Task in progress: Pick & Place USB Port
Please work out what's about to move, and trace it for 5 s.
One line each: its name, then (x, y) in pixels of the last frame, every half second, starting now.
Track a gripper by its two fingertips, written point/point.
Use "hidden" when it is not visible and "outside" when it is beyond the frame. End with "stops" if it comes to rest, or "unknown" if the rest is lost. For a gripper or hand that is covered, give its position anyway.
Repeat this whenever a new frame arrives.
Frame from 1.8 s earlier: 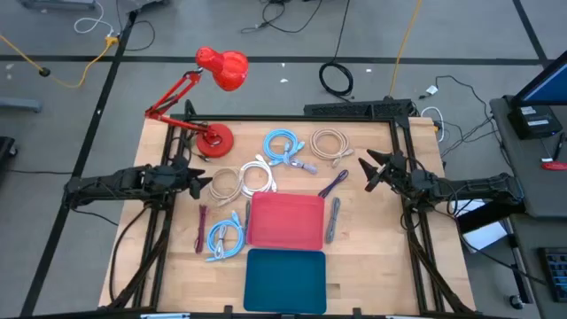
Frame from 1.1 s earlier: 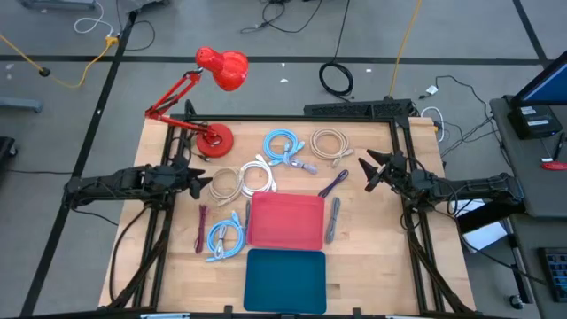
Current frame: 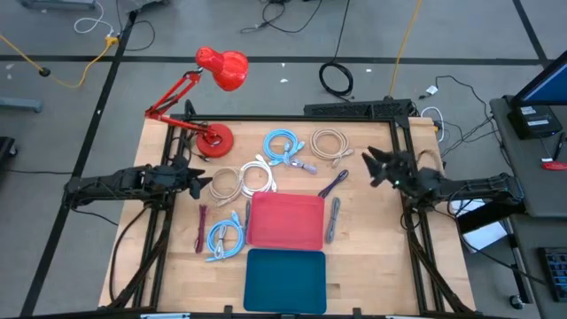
robot's left gripper: (206, 172)/(213, 179) (206, 172)/(213, 179) (205, 152)/(212, 155) (194, 124)/(185, 122) (192, 101)/(180, 112) (222, 108)/(227, 120) (225, 129)/(233, 139) (228, 148)/(236, 157) (229, 153)/(236, 163) (229, 158)/(237, 167) (229, 164)/(237, 173)
robot's right gripper: (362, 154)/(367, 149) (380, 139)/(373, 142) (380, 138)/(375, 140) (377, 139)/(374, 141) (377, 139)/(374, 141) (387, 132)/(383, 128) (309, 138)/(318, 131) (290, 161)/(299, 155) (284, 158)/(289, 154) stops

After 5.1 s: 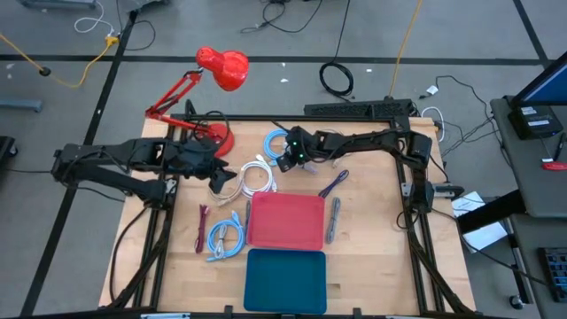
small pale cable bundle: (288, 153) (288, 153) hidden (285, 179) (285, 177) hidden (284, 179) stops
robot's left gripper: (229, 165)/(237, 174) (232, 164)/(239, 174) (231, 163)/(239, 173) (233, 167)/(242, 175) (244, 175)/(253, 183) (244, 181)/(253, 190) (241, 192)/(249, 202) (239, 181)/(249, 188) (267, 182)/(278, 184) (286, 168)/(295, 171) (281, 176)/(290, 179)
robot's right gripper: (282, 160)/(286, 158) (284, 159)/(284, 159) (278, 160)/(278, 160) (285, 180)/(285, 180) (288, 185)/(292, 179) (276, 185)/(282, 179) (267, 170)/(262, 161) (292, 146)/(292, 139) (331, 152)/(337, 145) (369, 158)/(374, 152) (370, 174)/(373, 167)

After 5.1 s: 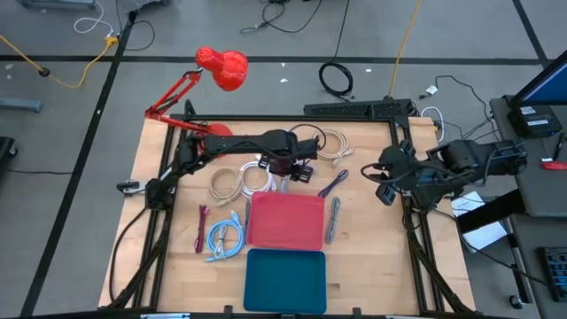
small pale cable bundle: (284, 179) (283, 180) (279, 178) (286, 211) hidden hidden hidden (280, 291) stops
robot's left gripper: (281, 175)/(290, 178) (279, 181)/(288, 184) (281, 178)/(282, 178) (297, 194)/(298, 195) (277, 272)/(278, 274) (279, 284)/(280, 287) (280, 277)/(284, 289) (250, 217)/(255, 224) (221, 156)/(224, 157) (207, 164)/(207, 165) (218, 181)/(219, 182)
robot's right gripper: (369, 175)/(373, 167) (368, 179)/(371, 172) (366, 181)/(369, 174) (365, 179)/(368, 171) (364, 164)/(368, 156) (356, 160)/(360, 153) (354, 167)/(358, 159) (339, 178)/(343, 170) (326, 174)/(327, 167) (320, 163)/(323, 156) (337, 202)/(337, 195)

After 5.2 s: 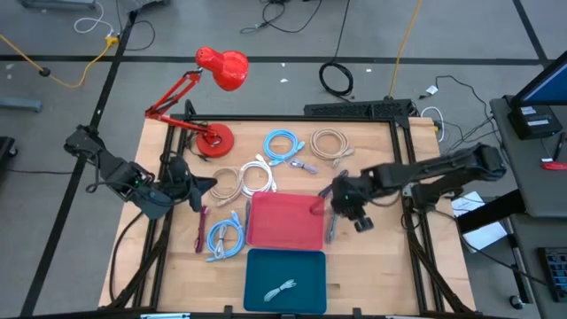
gray cable bundle: (332, 220) (332, 220) hidden hidden hidden (328, 227) (300, 259) (301, 273) (295, 261) (288, 263) (287, 266)
robot's left gripper: (218, 181)/(219, 182) (218, 183)/(219, 184) (218, 183)/(219, 184) (217, 186)/(218, 187) (217, 185)/(218, 186) (218, 179)/(219, 180) (241, 194)/(242, 195) (253, 219)/(254, 220) (250, 228)/(251, 229) (249, 228)/(250, 229) (248, 232)/(249, 233)
robot's right gripper: (341, 218)/(338, 211) (337, 218)/(332, 213) (337, 221)/(331, 216) (336, 222)/(331, 218) (340, 214)/(340, 214) (324, 218)/(324, 217) (293, 257)/(293, 257) (308, 268)/(308, 267) (296, 262)/(296, 261) (287, 263)/(287, 262) (284, 265)/(284, 257)

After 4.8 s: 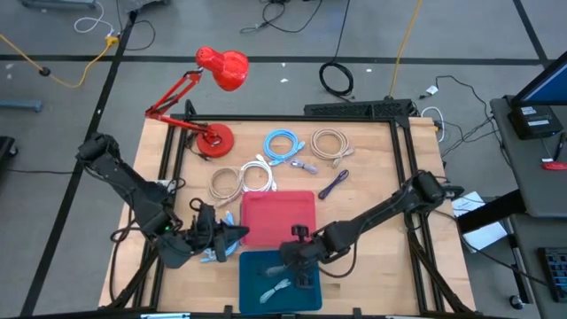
coiled beige cable: (226, 184) (226, 184) (226, 184) (226, 184) (226, 184) (226, 184) (225, 185) (227, 191) (246, 206) (275, 213) (289, 214)
robot's left gripper: (249, 230)/(249, 232) (252, 227)/(253, 228) (216, 203)/(216, 203) (201, 202)/(211, 205) (206, 173)/(218, 175) (204, 179)/(215, 181) (206, 185)/(213, 186) (208, 183)/(208, 183) (222, 188)/(222, 188) (269, 209)/(269, 209) (271, 205)/(272, 205)
robot's right gripper: (287, 265)/(287, 259) (281, 277)/(278, 268) (317, 255)/(317, 249) (316, 259)/(316, 255) (314, 254)/(314, 249) (314, 252)/(313, 248) (310, 246)/(310, 242) (310, 246)/(310, 242) (310, 247)/(310, 242) (313, 253)/(313, 249) (316, 259)/(316, 254)

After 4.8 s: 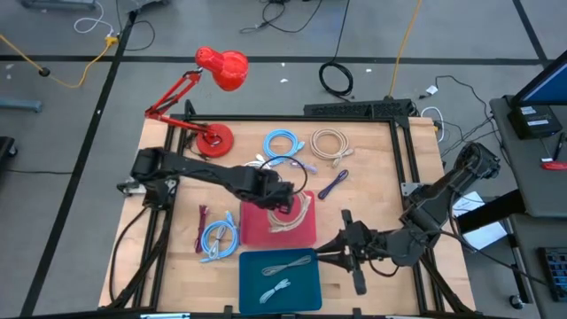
coiled beige cable: (289, 212) (290, 216) (289, 219) (288, 221) stops
robot's left gripper: (272, 203)/(272, 203) (273, 207)/(274, 207) (273, 207)/(276, 208) (273, 208)/(279, 210) (269, 211)/(277, 215) (286, 186)/(294, 191) (240, 187)/(239, 197) (228, 168)/(232, 172) (229, 171)/(233, 175) (233, 180)/(237, 184) (232, 184)/(236, 188)
robot's right gripper: (315, 257)/(315, 252) (316, 258)/(316, 254) (316, 259)/(316, 254) (316, 259)/(316, 254) (316, 259)/(316, 255) (318, 261)/(317, 256) (307, 220)/(307, 215) (320, 151)/(322, 149) (333, 132)/(339, 126) (335, 189)/(336, 181) (330, 192)/(329, 183)

